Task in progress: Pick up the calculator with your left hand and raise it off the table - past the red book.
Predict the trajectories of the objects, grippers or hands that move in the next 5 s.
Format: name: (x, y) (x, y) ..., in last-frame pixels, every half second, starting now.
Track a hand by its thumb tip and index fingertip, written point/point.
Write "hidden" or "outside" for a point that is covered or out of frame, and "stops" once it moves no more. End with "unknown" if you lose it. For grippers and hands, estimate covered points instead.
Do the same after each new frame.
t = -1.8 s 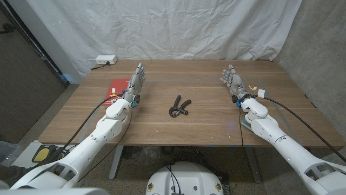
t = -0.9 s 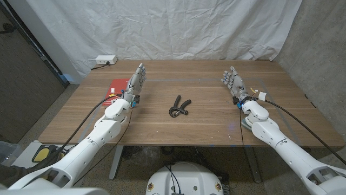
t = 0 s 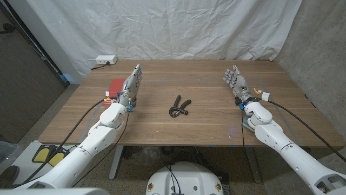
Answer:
left hand: (139, 64)/(141, 68) (139, 64)/(141, 68) (137, 67)/(138, 68) (135, 69)/(136, 69) (133, 71)/(133, 70) (130, 73)/(131, 72) (128, 76)/(128, 73) (127, 78)/(126, 74) (125, 81)/(123, 76) (123, 83)/(121, 77) (121, 85)/(118, 78)

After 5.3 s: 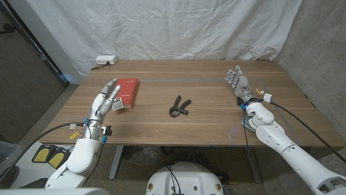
left hand: (119, 86)/(116, 79) (116, 88)/(112, 81) (112, 92)/(108, 84) (111, 96)/(105, 87) (112, 99)/(103, 90) (112, 100)/(102, 90) (113, 102)/(100, 91) (113, 105)/(97, 91) (114, 107)/(96, 91) (113, 109)/(96, 92) (112, 110)/(98, 93)

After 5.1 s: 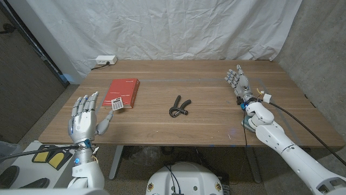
left hand: (112, 111)/(98, 93) (114, 112)/(99, 95) (114, 113)/(101, 97) (114, 114)/(103, 97) (115, 113)/(106, 97) (118, 113)/(109, 96) (119, 112)/(111, 96) (121, 112)/(113, 96) (121, 111)/(114, 97) stops

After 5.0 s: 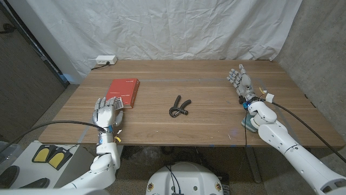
left hand: (122, 111)/(115, 97) (121, 111)/(115, 98) (119, 110)/(115, 99) (118, 109)/(115, 100) (118, 108)/(116, 100) (117, 106)/(117, 100) (116, 106)/(118, 101) (115, 106)/(118, 102) stops

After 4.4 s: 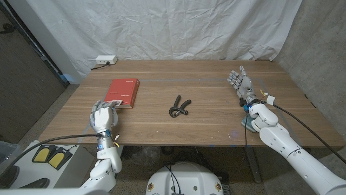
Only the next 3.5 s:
small white calculator: (116, 103) (115, 101) (114, 99) (113, 96) (111, 93) (110, 88) (109, 84) (108, 81)
left hand: (114, 106)/(117, 103) (113, 104)/(116, 101) (112, 102)/(115, 98) (111, 99)/(114, 95) (109, 96)/(112, 91) (108, 91)/(111, 86) (107, 86)/(110, 82) (106, 83)/(109, 79)

